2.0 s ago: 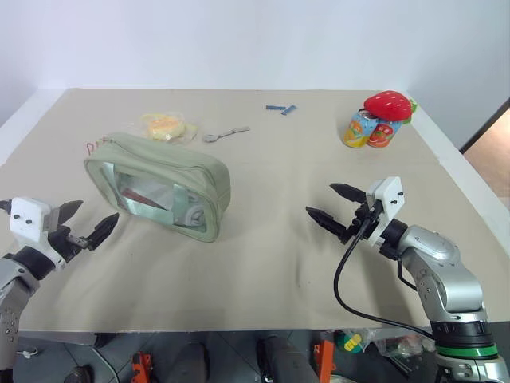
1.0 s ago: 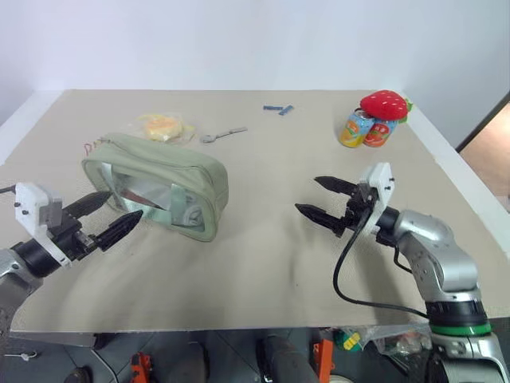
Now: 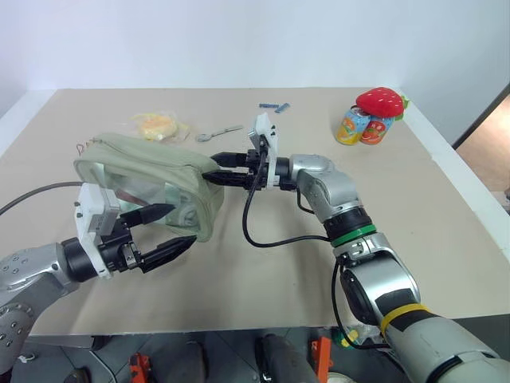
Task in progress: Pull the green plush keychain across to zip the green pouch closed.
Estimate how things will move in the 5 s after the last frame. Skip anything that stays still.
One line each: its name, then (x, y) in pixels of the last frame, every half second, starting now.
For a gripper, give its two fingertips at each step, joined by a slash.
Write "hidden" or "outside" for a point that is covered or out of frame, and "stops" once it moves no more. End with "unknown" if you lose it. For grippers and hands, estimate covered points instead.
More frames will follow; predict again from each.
green zippered pouch: (156, 186) (160, 185) (211, 183) (228, 183) (229, 184) (226, 183) (227, 184) (242, 185) stops
green plush keychain: hidden hidden hidden hidden hidden hidden (163, 158) (171, 170) (172, 169) stops
left gripper: (175, 207)/(197, 237) (179, 201)/(201, 231) (181, 198)/(204, 229) (191, 197)/(212, 228) (199, 196)/(218, 228) (203, 198)/(222, 229) (204, 198)/(222, 228) (198, 195)/(217, 223) (165, 181)/(188, 194) (151, 174)/(172, 178) (163, 169)/(174, 174)
right gripper: (210, 157)/(202, 176) (216, 161)/(209, 171) (276, 156)/(269, 170) (316, 121)/(302, 150) (289, 158)/(271, 193) (280, 183)/(266, 197) (287, 178)/(277, 185) (303, 175)/(294, 183) (304, 178)/(295, 186) stops

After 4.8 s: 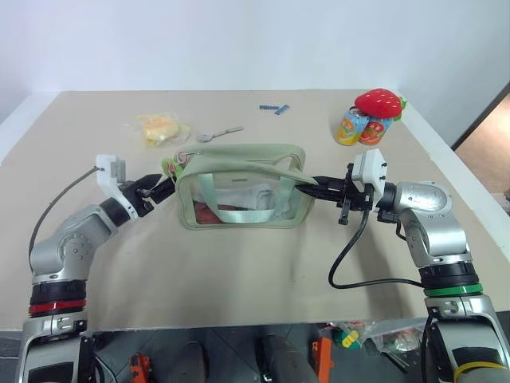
green zippered pouch: (243, 187) (243, 187) (243, 187) (243, 187) (243, 187) (243, 187) (248, 186) (261, 186) (267, 187) stops
green plush keychain: (172, 168) (170, 160) (197, 141) (223, 142) (225, 149) (223, 149) (226, 149) (238, 148) (246, 141) (283, 128) (332, 128)
left gripper: (163, 175)/(176, 180) (163, 162)/(170, 166) (191, 137)/(195, 141) (214, 134)/(221, 140) (186, 153)/(203, 169) (176, 173)/(191, 185) (188, 181)/(197, 186) (199, 182)/(208, 187) (205, 183)/(214, 188) stops
right gripper: (304, 179)/(294, 187) (304, 179)/(295, 187) (305, 179)/(295, 187) (305, 178)/(296, 186) (304, 178)/(295, 186) (304, 177)/(294, 187) (289, 151)/(281, 186) (255, 134)/(250, 173) (246, 139)/(240, 154) (285, 130)/(279, 139) (339, 128)/(332, 136)

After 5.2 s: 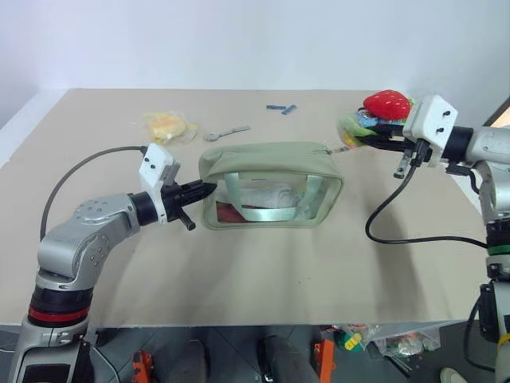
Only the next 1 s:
green plush keychain: (354, 132) (347, 178) hidden
right gripper: (363, 129)/(355, 138) (346, 176)/(342, 184) (337, 175)/(333, 186)

